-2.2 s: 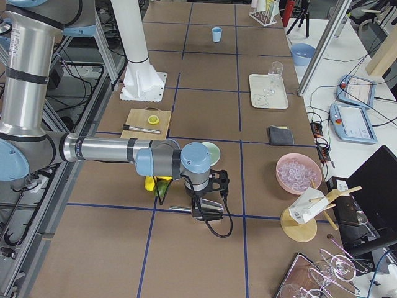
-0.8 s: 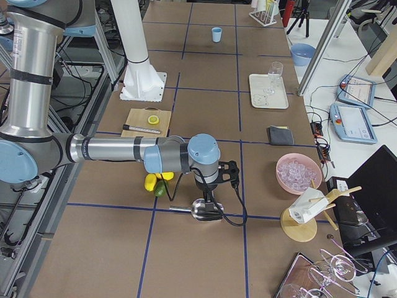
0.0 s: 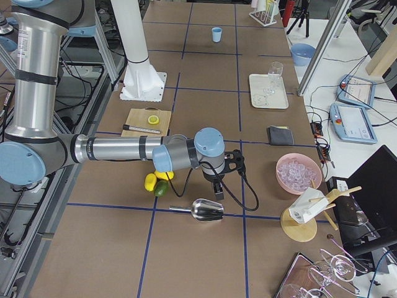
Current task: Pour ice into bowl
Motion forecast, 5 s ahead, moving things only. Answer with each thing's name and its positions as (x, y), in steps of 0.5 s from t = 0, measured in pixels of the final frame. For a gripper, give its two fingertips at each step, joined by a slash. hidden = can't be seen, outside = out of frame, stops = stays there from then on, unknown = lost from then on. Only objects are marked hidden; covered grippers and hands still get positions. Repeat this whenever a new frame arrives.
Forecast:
light green bowl: hidden hidden (208, 154) (208, 154) (208, 153) (212, 137) (220, 109) (217, 82) (216, 75) stops
robot's right gripper: (214, 175)/(219, 196) (214, 158)/(218, 176) (210, 152)/(211, 167) (207, 155)/(208, 169) (207, 162)/(208, 169) (212, 153)/(212, 154) (219, 120)/(219, 120) (216, 89)/(216, 90) (212, 77)/(212, 78) (214, 77)/(214, 77) (216, 79)/(215, 80)

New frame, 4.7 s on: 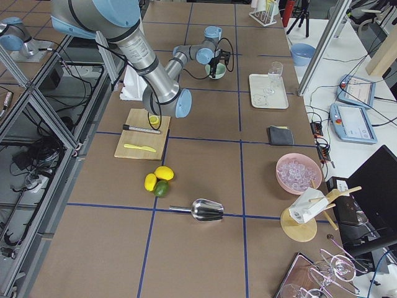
robot's left gripper: outside outside outside outside outside outside outside (233, 4)/(229, 9) (226, 13)/(223, 19) (218, 20)/(216, 26) (214, 24)/(212, 29)
robot's right gripper: (214, 78)/(214, 78) (218, 78)/(217, 81) (223, 72)/(223, 83) (234, 86)/(237, 98) (244, 125)/(254, 138) (239, 167)/(249, 185) (227, 182)/(235, 202) (223, 184)/(231, 204) (221, 185)/(229, 206) (220, 186)/(228, 207) (219, 187)/(226, 208)

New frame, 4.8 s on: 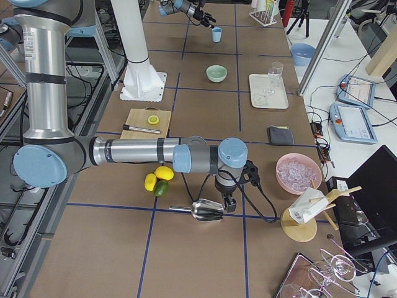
light blue cup: (216, 35) (216, 35) (216, 35) (217, 35) (217, 34) (218, 34) (218, 33) (219, 33) (220, 32) (222, 32) (224, 31)
robot's left gripper: (215, 23)/(213, 28) (213, 26)/(211, 32) (213, 29)/(211, 35) (213, 31)/(212, 38) (215, 30)/(214, 37) (216, 32)/(215, 38) (218, 31)/(217, 38) (220, 34)/(219, 41) (222, 34)/(221, 39) (223, 35)/(222, 39) (225, 34)/(223, 40)

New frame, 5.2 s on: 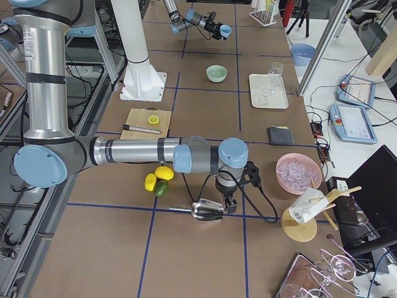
light blue cup: (225, 31) (229, 37) (230, 44) (227, 49) (223, 55) (223, 56) (223, 57) (223, 57) (223, 55) (222, 52) (222, 48)
robot's left gripper: (228, 34)/(226, 40) (234, 38)/(230, 45) (238, 44)/(233, 52) (235, 49)/(230, 57) (230, 53)/(225, 62) (231, 53)/(226, 61) (230, 55)/(227, 60) (230, 55)/(227, 59) (230, 54)/(227, 59) (230, 48)/(227, 55) (230, 47)/(225, 56)
robot's right gripper: (220, 188)/(227, 209) (220, 188)/(227, 210) (219, 189)/(226, 211) (219, 191)/(225, 212) (219, 192)/(225, 213) (218, 193)/(224, 215) (217, 194)/(222, 216) (216, 196)/(220, 218) stops

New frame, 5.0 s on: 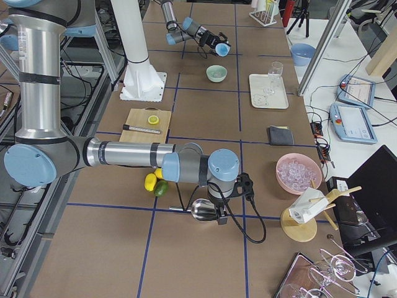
light blue cup: (222, 49) (221, 41) (220, 34) (220, 26) (220, 28) (220, 29) (219, 31) (218, 33) stops
robot's left gripper: (230, 47)/(225, 56) (227, 47)/(222, 54) (223, 42)/(220, 46) (223, 30)/(221, 34) (223, 30)/(222, 33) (222, 32)/(221, 36) (222, 33)/(222, 37) (220, 35)/(220, 39) stops

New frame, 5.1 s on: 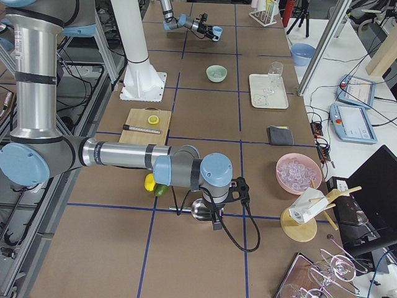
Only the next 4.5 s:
robot's left gripper: (218, 33)/(218, 39) (217, 34)/(216, 40) (217, 26)/(216, 31) (218, 22)/(216, 27) (218, 22)/(215, 28) (225, 20)/(221, 27) (235, 9)/(230, 17) outside/(233, 8) outside outside
robot's right gripper: (212, 200)/(216, 224) (212, 200)/(216, 224) (212, 200)/(216, 224) (212, 200)/(216, 224) (212, 200)/(216, 223) (215, 195)/(219, 219) (220, 172)/(227, 194) (222, 137)/(228, 155) (225, 108)/(230, 124) (214, 85)/(216, 98)

